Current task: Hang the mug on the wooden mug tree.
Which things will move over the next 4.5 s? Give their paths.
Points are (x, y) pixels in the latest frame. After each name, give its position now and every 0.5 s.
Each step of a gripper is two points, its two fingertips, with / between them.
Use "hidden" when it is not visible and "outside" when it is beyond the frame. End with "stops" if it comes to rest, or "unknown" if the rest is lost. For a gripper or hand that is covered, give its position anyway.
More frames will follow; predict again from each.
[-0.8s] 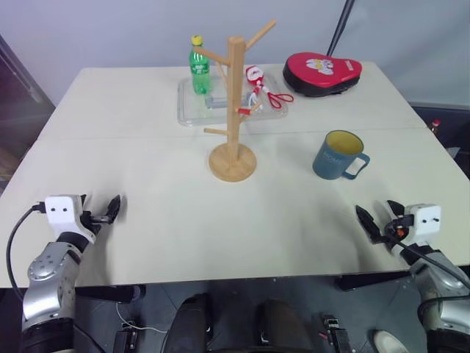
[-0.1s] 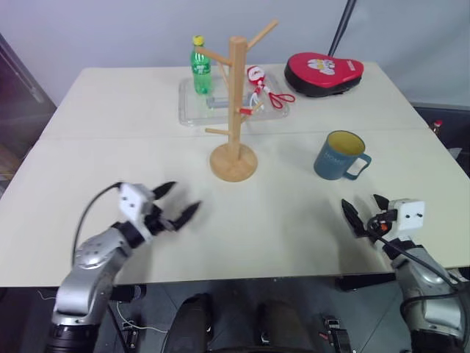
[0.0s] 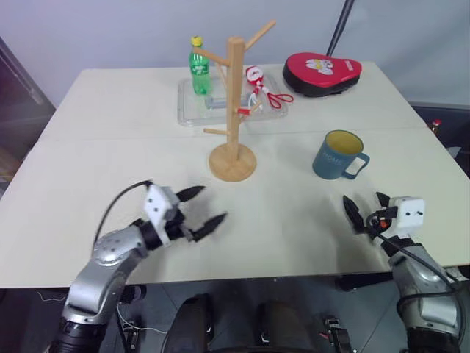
blue mug with yellow interior: (340, 155) (340, 155) (340, 155) (340, 158) (317, 169) (256, 161) (239, 140) (236, 135) (233, 136) (244, 138)
left gripper: (205, 187)/(227, 213) (242, 191)/(258, 225) (243, 193)/(259, 227) (244, 192)/(260, 226) (231, 185)/(248, 218) (192, 172)/(211, 199) (181, 152)/(203, 179) (181, 142)/(204, 171) (180, 139)/(204, 168) (153, 138)/(182, 158)
right gripper: (344, 195)/(376, 192) (346, 174)/(381, 172) (348, 169)/(375, 170) (351, 168)/(368, 168) (333, 166)/(339, 163) (277, 141)/(281, 136) (260, 120)/(264, 115) (257, 120)/(261, 115) (250, 125)/(257, 119) (281, 135)/(299, 120)

